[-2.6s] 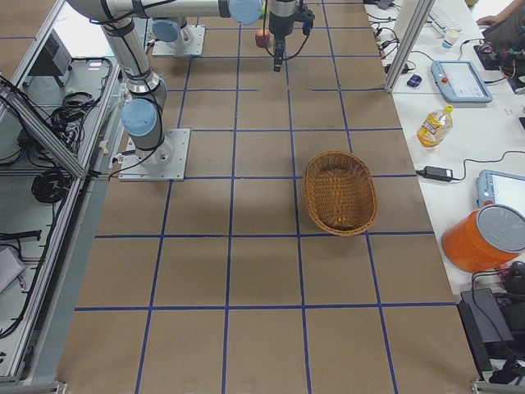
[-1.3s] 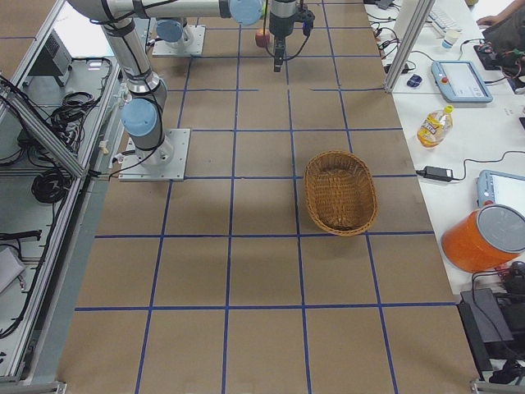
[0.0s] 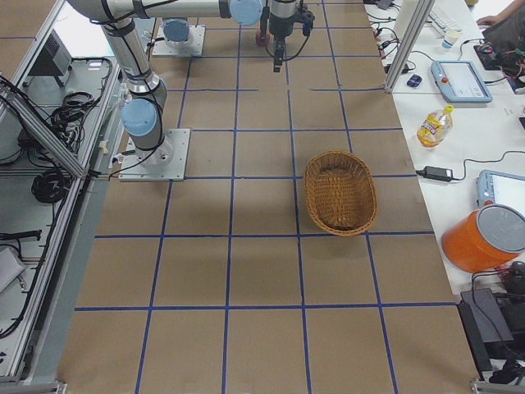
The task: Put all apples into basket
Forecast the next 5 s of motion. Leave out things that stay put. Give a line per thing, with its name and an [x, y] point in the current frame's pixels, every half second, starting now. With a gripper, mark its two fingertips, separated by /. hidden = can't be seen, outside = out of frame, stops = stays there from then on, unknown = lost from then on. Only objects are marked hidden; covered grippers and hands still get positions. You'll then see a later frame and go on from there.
red-yellow apple: [262, 38] hidden hidden [290, 67] [285, 85] stops
robot's left gripper: [263, 31]/[263, 41] [270, 32]/[271, 40] [283, 37]/[287, 45] [289, 58]/[296, 64] [282, 76]/[290, 83] [285, 64]/[294, 73] [294, 33]/[298, 42] [286, 7]/[286, 17] outside/[271, 4] outside/[262, 3] [260, 3]/[256, 11]
robot's right gripper: [277, 55]/[276, 72] [277, 55]/[276, 72] [277, 56]/[276, 72] [277, 56]/[277, 72] [275, 62]/[274, 78] [277, 65]/[275, 81] [284, 64]/[282, 79] [288, 61]/[285, 75] [283, 68]/[281, 81] [285, 74]/[283, 87] [285, 79]/[284, 92]

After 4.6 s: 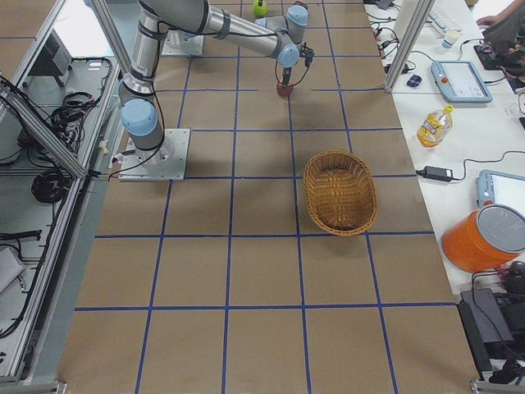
red-yellow apple: [285, 86] [286, 87] [292, 89] [314, 95] [327, 118] [332, 154] [337, 190] [339, 206] [339, 211] [340, 215] [340, 216]
green apple: [260, 8] [260, 8] [263, 9] [273, 13] [280, 27] [282, 51] [285, 74] [287, 83] stops
robot's left gripper: outside/[260, 6] [259, 4]/[256, 12] [262, 2]/[259, 10] [271, 5]/[269, 13] [285, 22]/[288, 30] [295, 49]/[301, 55] [285, 76]/[291, 83] [284, 75]/[292, 83] [296, 45]/[305, 50] [298, 10]/[303, 15] outside/[296, 2]
robot's right gripper: [285, 75]/[283, 88] [286, 79]/[284, 92] [291, 77]/[289, 87] [315, 75]/[313, 87] [331, 117]/[332, 131] [337, 164]/[342, 180] [339, 190]/[345, 206] [338, 201]/[344, 216] [338, 192]/[345, 212] [330, 135]/[333, 154] [315, 79]/[315, 95]

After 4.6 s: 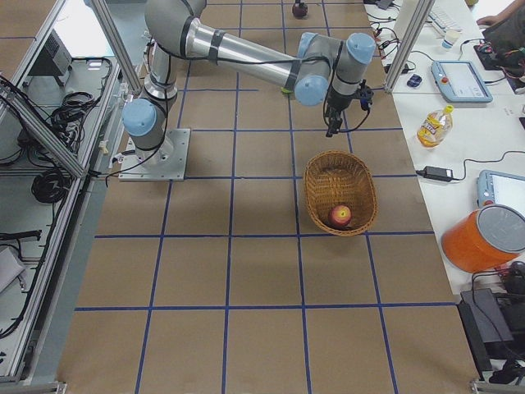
green apple: [288, 83] [288, 83] [288, 83] [288, 84] [288, 84] [288, 85] [300, 99] [316, 117] [332, 135] [335, 162] [337, 186]
dark red apple: [299, 10] hidden hidden hidden [303, 7] [307, 9] hidden hidden hidden hidden [287, 85]
robot's left gripper: [298, 5]/[301, 9] outside/[296, 2] outside/[298, 6] [299, 5]/[298, 13] [301, 4]/[300, 11] [306, 4]/[306, 13] [308, 22]/[312, 31] [303, 49]/[311, 57] [290, 79]/[300, 87] [282, 83]/[291, 90] [285, 76]/[295, 85]
robot's right gripper: [327, 118]/[329, 137] [310, 71]/[311, 87] [296, 66]/[300, 80] [289, 69]/[293, 84] [288, 75]/[292, 89] [287, 78]/[291, 91] [294, 75]/[298, 88] [317, 86]/[318, 101] [333, 129]/[337, 145] [340, 169]/[346, 186] [336, 179]/[342, 197]

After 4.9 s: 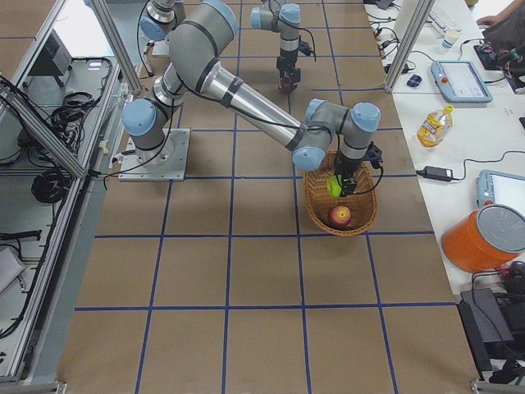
dark red apple: [287, 85] hidden hidden [288, 86] [288, 86] [288, 86] [288, 86] [288, 86] [299, 85] [324, 103] [331, 124]
robot's left gripper: [283, 78]/[294, 87] [294, 53]/[304, 61] [290, 7]/[296, 17] outside outside stops
robot's right gripper: [337, 178]/[342, 196] [333, 175]/[339, 194] [331, 131]/[336, 150] [313, 78]/[318, 94] [292, 68]/[298, 83] [285, 73]/[292, 87] [283, 75]/[290, 89] [285, 80]/[291, 92] [295, 75]/[301, 87] [327, 92]/[328, 107] [333, 133]/[333, 148]

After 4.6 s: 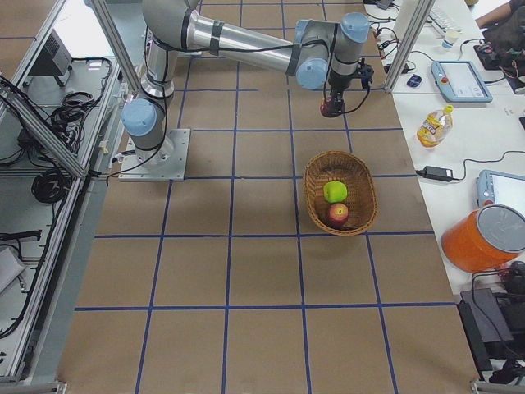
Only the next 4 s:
dark red apple: [331, 108] [331, 130] [331, 152] [330, 171] [324, 170] stops
robot's right gripper: [332, 101]/[332, 117] [332, 141]/[332, 157] [332, 158]/[333, 174] [333, 158]/[334, 176] [332, 136]/[333, 155] [315, 83]/[313, 102] [283, 58]/[282, 75] [273, 58]/[272, 75] [274, 54]/[273, 71]

